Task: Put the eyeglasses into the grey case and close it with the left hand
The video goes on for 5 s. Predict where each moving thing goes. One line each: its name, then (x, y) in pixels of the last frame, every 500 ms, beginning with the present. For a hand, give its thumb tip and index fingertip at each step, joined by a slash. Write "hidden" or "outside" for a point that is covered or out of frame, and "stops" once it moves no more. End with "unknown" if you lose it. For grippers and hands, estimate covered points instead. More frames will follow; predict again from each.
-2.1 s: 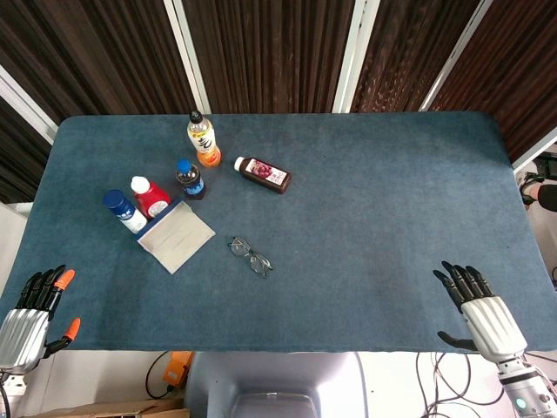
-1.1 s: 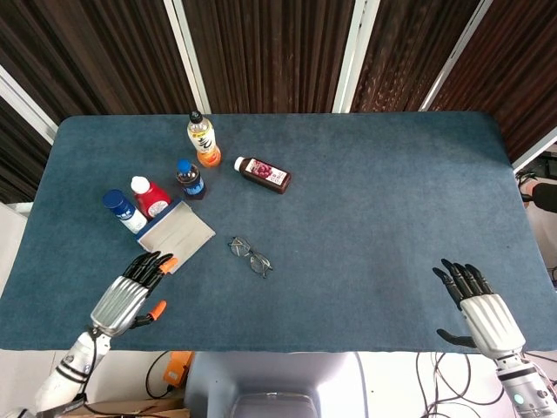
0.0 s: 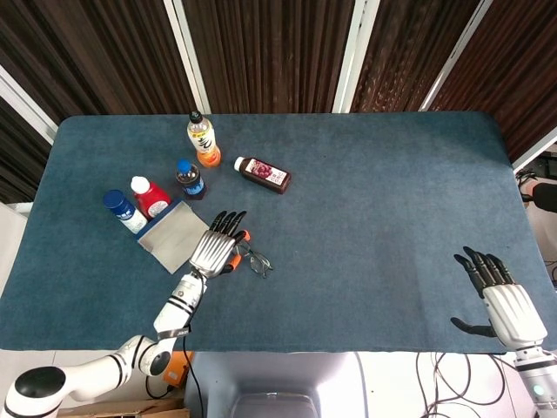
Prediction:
wire-framed eyeglasses: (251, 257) (251, 257) (250, 257) (243, 255) (224, 245) (187, 241) (177, 236) (172, 232) (169, 228) stops
white bottle with blue cap: (126, 212) (126, 212) (126, 212) (126, 212) (126, 212) (125, 212) (115, 210) (102, 217) (97, 222) stops
left robot hand: (238, 256)/(248, 237) (245, 256)/(253, 241) (248, 256)/(253, 248) (242, 253)/(244, 248) (221, 246)/(222, 241) (184, 246)/(184, 242) (175, 241)/(173, 237) (170, 235)/(168, 231) (164, 229)/(163, 223) (173, 236)/(171, 225) (191, 251)/(189, 233)

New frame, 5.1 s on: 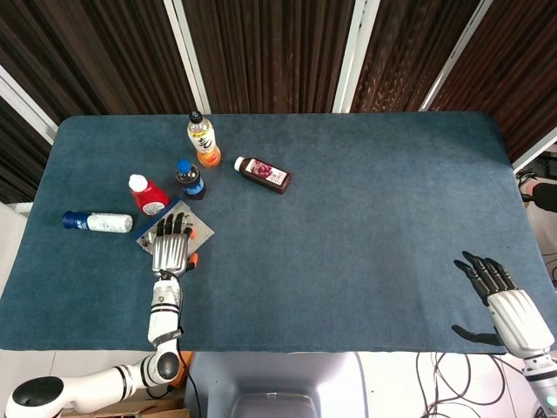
grey and blue glasses case: (174, 234) (174, 234) (172, 230) (168, 224) (169, 224) (172, 232) (176, 238) (175, 239) (172, 237) stops
left robot hand: (195, 254)/(192, 235) (194, 257)/(192, 240) (188, 253)/(186, 239) (180, 247)/(178, 236) (176, 244)/(176, 236) (171, 244)/(171, 239) (166, 239)/(167, 234) (169, 235)/(170, 230) (166, 232)/(167, 223) (163, 230)/(160, 207) (160, 236)/(152, 200)

